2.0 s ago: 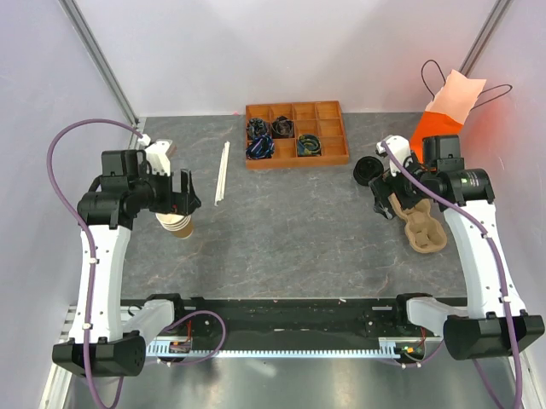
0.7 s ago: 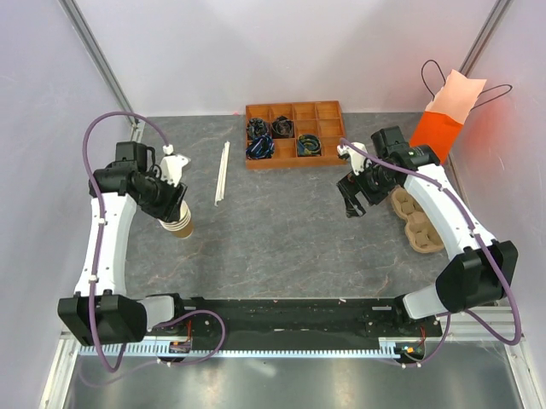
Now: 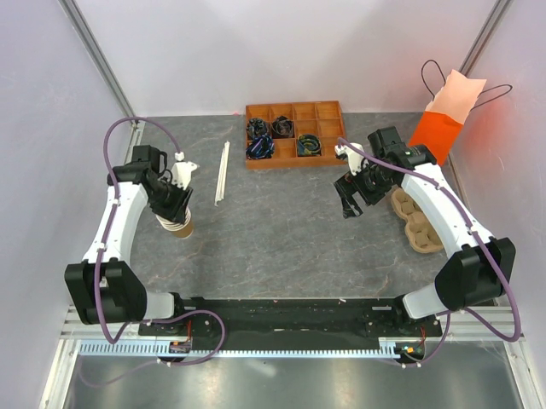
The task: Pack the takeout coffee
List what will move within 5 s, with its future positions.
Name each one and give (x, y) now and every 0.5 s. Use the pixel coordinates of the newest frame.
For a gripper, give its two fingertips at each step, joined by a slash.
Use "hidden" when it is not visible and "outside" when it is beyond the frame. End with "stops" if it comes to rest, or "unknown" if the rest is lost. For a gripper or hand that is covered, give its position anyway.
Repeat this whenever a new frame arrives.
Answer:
stack of paper cups: (177, 223) (172, 223) (171, 222) (173, 221) (176, 221) (181, 223) (185, 225) stops
robot's left gripper: (178, 218)/(184, 221) (180, 217)/(180, 217) (174, 211)/(174, 211) (169, 202)/(169, 202) (175, 207)/(175, 207) (176, 207)/(176, 207) (181, 214)/(181, 214) (185, 212)/(185, 212) (185, 212)/(185, 212) stops
robot's right gripper: (345, 216)/(364, 200) (345, 215)/(364, 199) (343, 213)/(363, 198) (342, 212)/(362, 197) (300, 193)/(319, 185) (217, 190)/(235, 189) (198, 199)/(215, 203) (189, 203)/(204, 209) (189, 206)/(203, 214) (196, 201)/(208, 211) (191, 207)/(204, 216)

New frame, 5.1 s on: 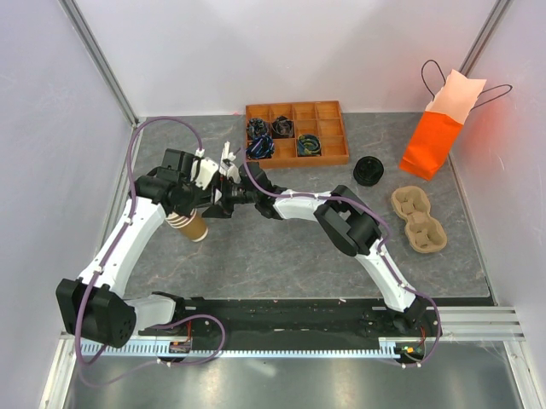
brown paper cup: (184, 222) (180, 219) (176, 210) (169, 191) (226, 204) (255, 215) (266, 222) stops
stack of paper cups: (188, 224) (183, 226) (179, 228) (176, 228) (176, 228) (176, 228) (176, 228) (176, 228) (176, 228) (177, 226) (176, 195)
robot's left gripper: (186, 208)/(186, 208) (187, 204)/(187, 204) (184, 198)/(184, 198) (173, 179)/(173, 179) (233, 194)/(233, 194) (280, 224)/(280, 224) (279, 229)/(281, 239) (231, 173)/(249, 192) (136, 208)/(160, 214) (146, 224)/(165, 228) (160, 222)/(160, 222)
robot's right gripper: (190, 207)/(203, 216) (191, 208)/(204, 215) (192, 213)/(206, 219) (190, 203)/(204, 209) (268, 139)/(280, 146) (303, 157)/(318, 160) (311, 163)/(326, 165) (312, 161)/(327, 160) (310, 165)/(325, 166) stops

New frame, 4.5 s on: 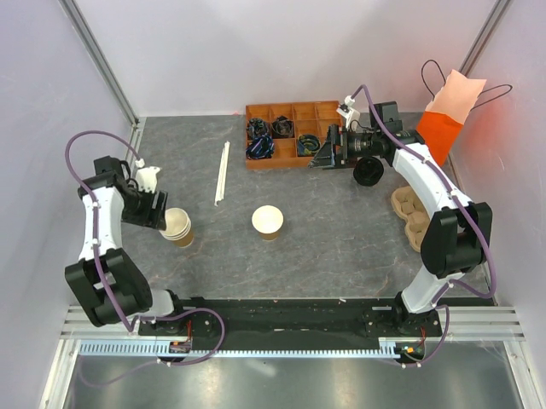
brown paper cup: (267, 222) (267, 222) (267, 222) (267, 222) (267, 222) (270, 222) (281, 219) (294, 215) (298, 216) stops
stack of paper cups: (177, 228) (176, 196) (176, 165) (182, 159) stops
robot's left gripper: (146, 224)/(165, 228) (160, 225)/(161, 225) (163, 163)/(164, 163) (172, 156)/(172, 156) (162, 148)/(176, 148) (157, 129)/(181, 131) (170, 154)/(194, 159) (202, 161)/(221, 170) (215, 170)/(233, 180) (226, 172)/(242, 184) (232, 174)/(248, 186)
robot's right gripper: (310, 166)/(323, 167) (310, 167)/(324, 167) (308, 181)/(323, 176) (306, 197)/(322, 186) (294, 206)/(308, 192) (278, 219)/(287, 207) (282, 208)/(282, 208) (305, 202)/(305, 202) (309, 197)/(318, 188) (366, 179)/(373, 171) (367, 183)/(370, 176)

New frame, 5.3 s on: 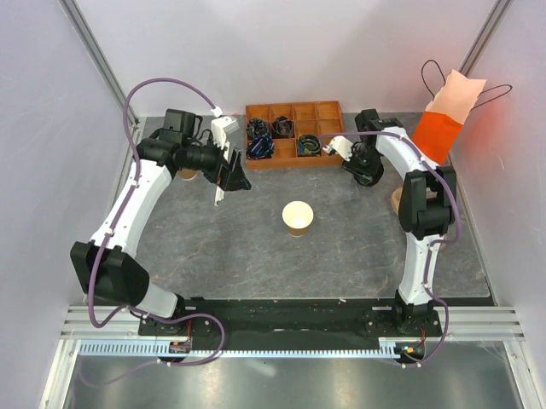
robot's left gripper: (235, 174)/(250, 186) (240, 173)/(255, 185) (267, 171)/(280, 179) (271, 171)/(285, 179) (271, 171)/(285, 178) (271, 170)/(286, 178) (280, 165)/(295, 169) (291, 163)/(306, 165) (302, 164)/(316, 164) stops
robot's right gripper: (365, 184)/(367, 177) (365, 180)/(365, 180) (364, 170)/(364, 170) (364, 179)/(370, 167) (365, 181)/(368, 174) (367, 177)/(367, 177) (368, 168)/(368, 168) (368, 170)/(368, 170) (368, 176)/(368, 176) (363, 176)/(367, 166) (364, 154)/(370, 143)

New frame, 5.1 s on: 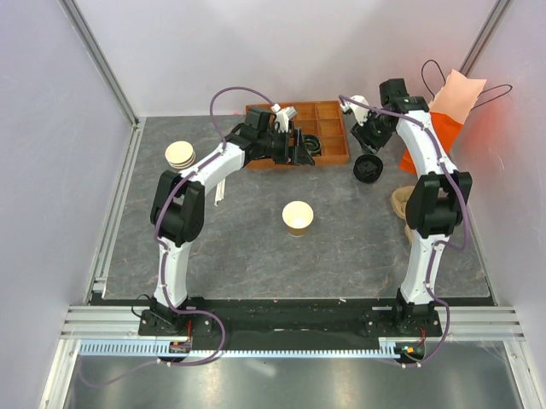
robot's left gripper: (301, 164)/(314, 164) (301, 164)/(314, 165) (300, 165)/(314, 165) (301, 165)/(314, 166) (301, 165)/(314, 166) (307, 160)/(320, 161) (337, 169)/(348, 169) (346, 169)/(354, 167) (349, 170)/(356, 169) (354, 166)/(357, 165) (354, 167)/(354, 167)
robot's right gripper: (365, 153)/(372, 144) (374, 163)/(380, 156) (374, 161)/(380, 156) (375, 161)/(377, 159) (376, 160)/(376, 160) (375, 156)/(375, 155) (374, 156)/(375, 156) (373, 157)/(373, 156) (373, 157)/(373, 156) stops

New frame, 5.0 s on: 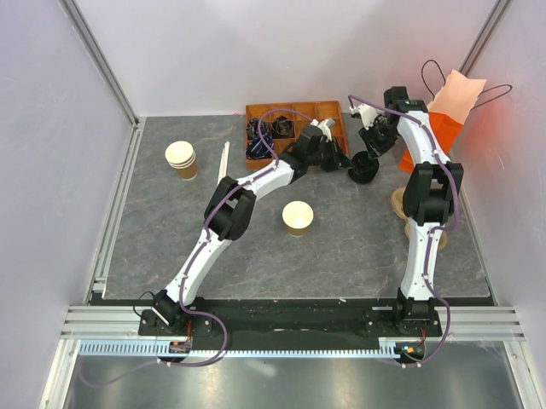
black cup lid: (363, 164) (363, 154) (358, 147) (322, 171) (297, 184) (293, 192) (293, 203) (298, 222) (297, 218) (300, 195) (294, 200)
robot's left gripper: (354, 167)/(354, 167) (349, 167)/(349, 167) (347, 145)/(347, 145) (303, 166)/(303, 166) (280, 188)/(280, 188) (280, 194)/(280, 194) (279, 202)/(279, 202) (286, 220)/(286, 220) (282, 223)/(283, 209) (210, 123)/(225, 130) (260, 179)/(266, 194)
robot's right gripper: (371, 159)/(375, 155) (364, 157)/(379, 144) (364, 129)/(383, 111) (356, 183)/(367, 146) (327, 201)/(328, 173) (300, 231)/(291, 210) (319, 230)/(315, 202) (311, 234)/(307, 213) (304, 225)/(304, 225) (306, 207)/(306, 207) (292, 203)/(292, 203)

